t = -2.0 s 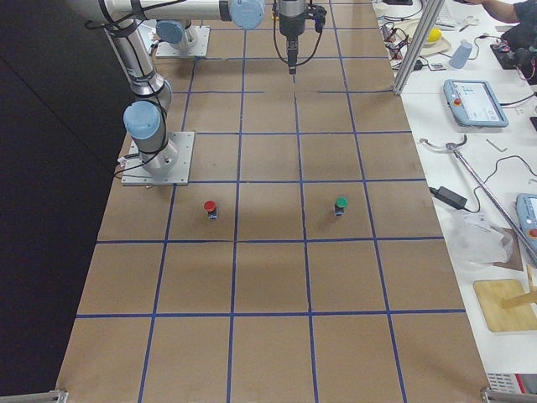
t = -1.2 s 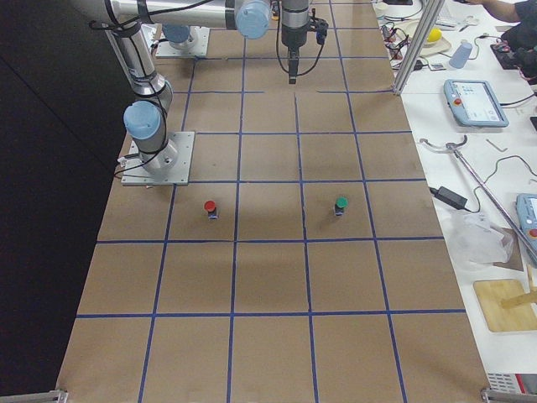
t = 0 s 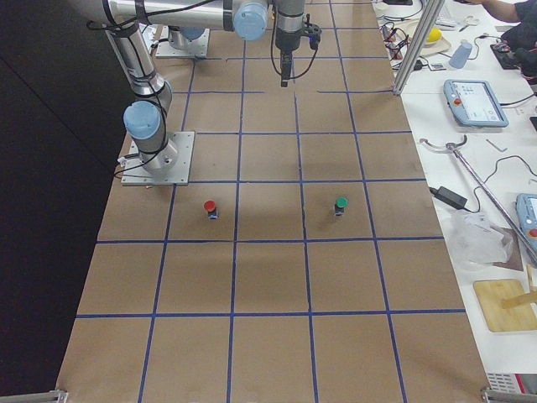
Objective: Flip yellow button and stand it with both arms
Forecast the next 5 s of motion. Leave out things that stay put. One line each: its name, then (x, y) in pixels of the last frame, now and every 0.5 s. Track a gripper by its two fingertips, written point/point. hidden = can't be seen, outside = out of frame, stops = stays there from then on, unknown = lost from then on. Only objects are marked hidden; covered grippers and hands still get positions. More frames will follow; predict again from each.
robot's left gripper: outside outside/(270, 2) (279, 3)/(269, 8) (278, 6)/(269, 11) (278, 8)/(271, 12) (279, 6)/(274, 9) (280, 7)/(276, 9) (277, 8)/(275, 4) (277, 0)/outside stops
robot's right gripper: (284, 70)/(284, 86) (280, 64)/(280, 81) (274, 56)/(273, 74) (270, 53)/(269, 71) (268, 53)/(267, 71) (269, 53)/(268, 71) (270, 51)/(268, 69) (285, 33)/(275, 54) (300, 11)/(283, 32) outside/(282, 20) (295, 0)/(276, 19)

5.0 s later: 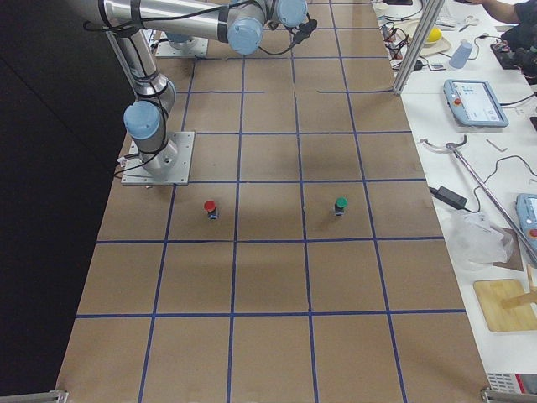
robot's right gripper: (295, 1)/(276, 19) outside/(274, 13) outside/(280, 12) outside/(279, 12) outside/(277, 10) outside/(273, 7) outside/(270, 7) outside/(272, 6) outside/(275, 4) outside/(276, 4) (296, 4)/(286, 9)

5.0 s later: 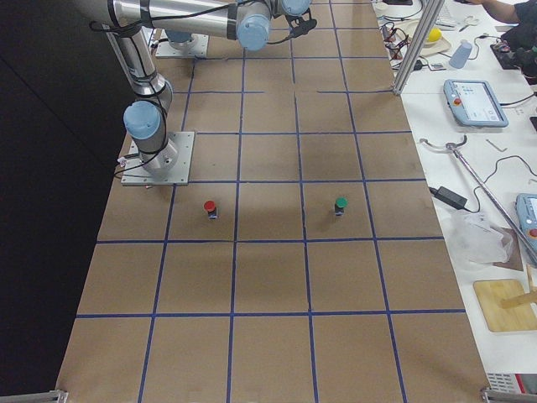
yellow push button: hidden hidden (287, 70) (283, 120) (282, 154) (281, 179) (279, 201) (276, 203) stops
robot's left gripper: (272, 2)/outside (275, 8)/outside (280, 13)/(283, 5) outside outside outside stops
robot's right gripper: (295, 3)/(285, 9) (301, 23)/(293, 31) (299, 60)/(296, 71) (291, 110)/(295, 119) (286, 145)/(293, 153) (280, 173)/(290, 179) (277, 190)/(288, 194) (274, 194)/(285, 196) (269, 197)/(280, 199) (263, 191)/(287, 198) (267, 174)/(290, 186)

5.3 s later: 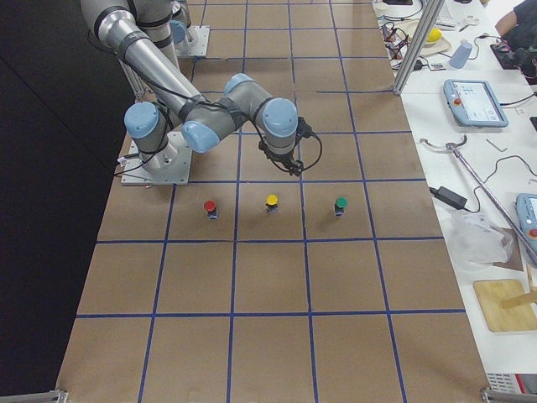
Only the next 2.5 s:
robot's right gripper: (271, 157)/(292, 172) (276, 110)/(287, 132) (277, 68)/(278, 86) (265, 50)/(261, 64) (262, 47)/(257, 62) (261, 49)/(255, 64)

